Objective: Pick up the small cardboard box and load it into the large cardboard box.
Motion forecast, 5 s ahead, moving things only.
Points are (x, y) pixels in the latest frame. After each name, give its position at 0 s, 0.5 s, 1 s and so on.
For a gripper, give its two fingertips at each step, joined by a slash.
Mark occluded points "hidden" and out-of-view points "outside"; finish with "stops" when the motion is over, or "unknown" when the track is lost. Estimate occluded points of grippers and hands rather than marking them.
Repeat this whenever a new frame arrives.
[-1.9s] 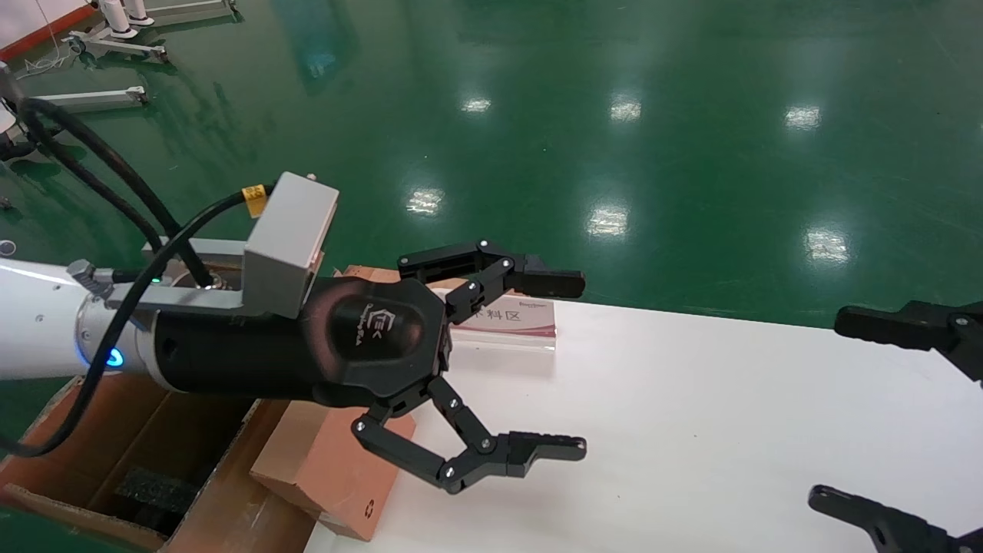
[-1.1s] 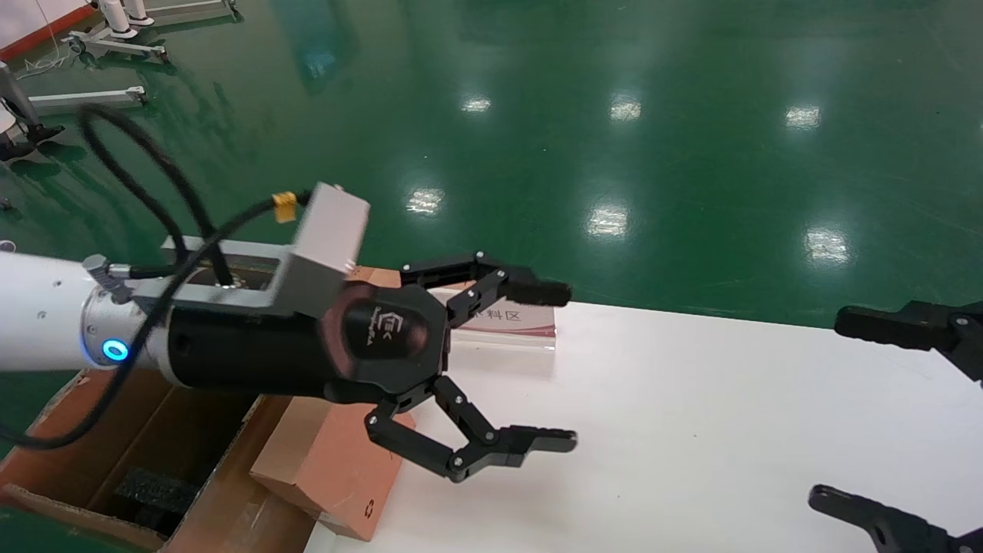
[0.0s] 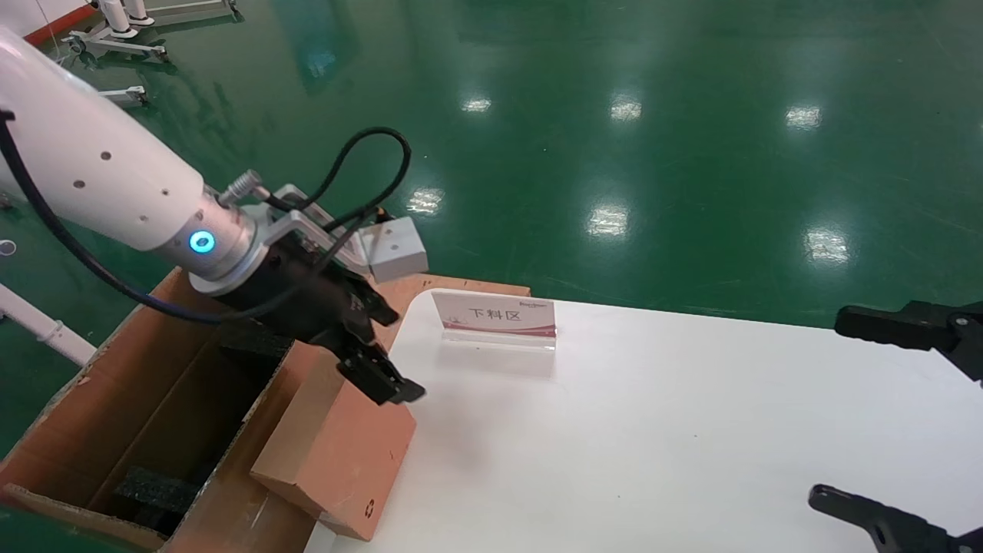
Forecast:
small cardboard box: (332, 439) (332, 439) (332, 439) (332, 439) (329, 436) (329, 438) (327, 437) (322, 433) (327, 346) (339, 204) (262, 143)
robot's left gripper: (422, 391)/(410, 329) (371, 399)/(351, 342) (332, 436)/(308, 378) (334, 450)/(306, 395) (353, 420)/(323, 370) (359, 415)/(329, 367) (357, 414)/(330, 370) (353, 408)/(336, 379) (370, 361)/(359, 345) (376, 208)/(364, 194) (266, 110)/(250, 93)
robot's right gripper: (820, 504)/(837, 318) (820, 504)/(837, 318) (820, 504)/(837, 318) (820, 504)/(837, 318) (820, 504)/(837, 318) (820, 504)/(837, 318) (816, 498)/(833, 321) (798, 464)/(813, 337) (785, 419)/(792, 368) (785, 397)/(786, 387) (785, 397)/(786, 388)

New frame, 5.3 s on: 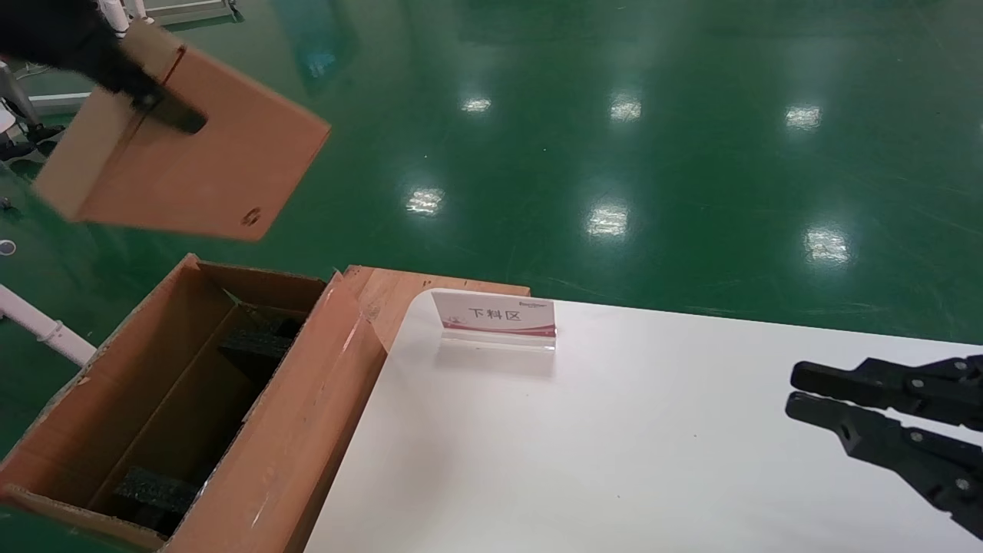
small cardboard box: (180, 138) (112, 250) (118, 332) (120, 353) (121, 374) (119, 389) (119, 397) (119, 389) (121, 384) (124, 386) (144, 379)
large open cardboard box: (197, 421) (197, 421) (197, 421) (197, 421) (197, 421) (193, 421) (188, 421) (175, 420) (170, 421) (174, 424) (187, 427)
robot's left gripper: (204, 123)/(187, 106) (146, 235)/(131, 221) (153, 303)/(141, 291) (166, 324)/(154, 313) (162, 335)/(150, 325) (153, 350)/(141, 340) (150, 356)/(139, 346) (151, 344)/(139, 334) (153, 337)/(141, 328) (154, 340)/(140, 328) (158, 344)/(133, 322)
robot's right gripper: (785, 401)/(787, 384) (787, 427)/(795, 361) (803, 476)/(819, 331) (818, 500)/(835, 319) stops

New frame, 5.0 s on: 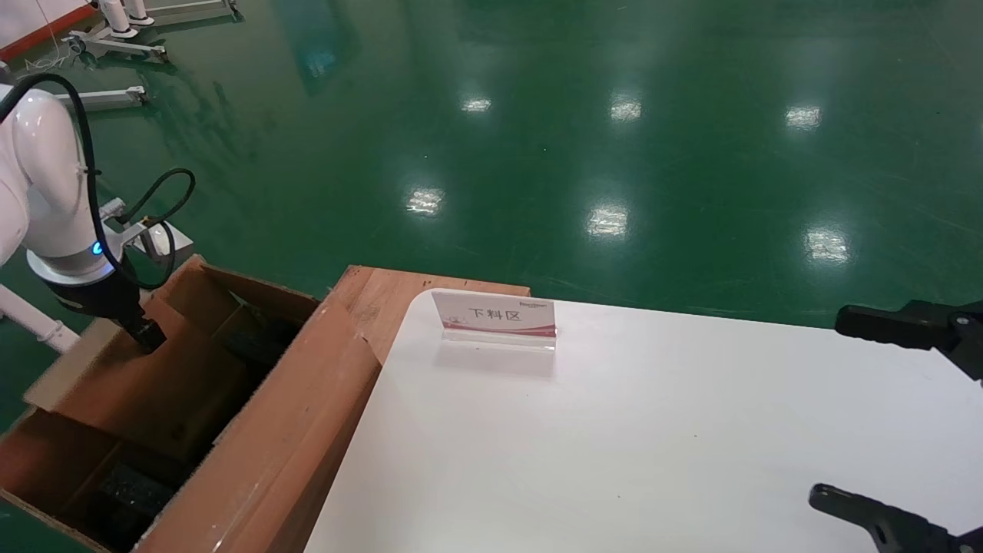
small cardboard box: (144, 379) (211, 431) stops
robot's left gripper: (158, 344)/(133, 322) (192, 332)/(156, 299) (298, 278)/(266, 242) (370, 297)/(343, 259) (479, 348)/(459, 302) (559, 383)/(545, 319) (594, 413)/(587, 314) (574, 452)/(578, 310) stops

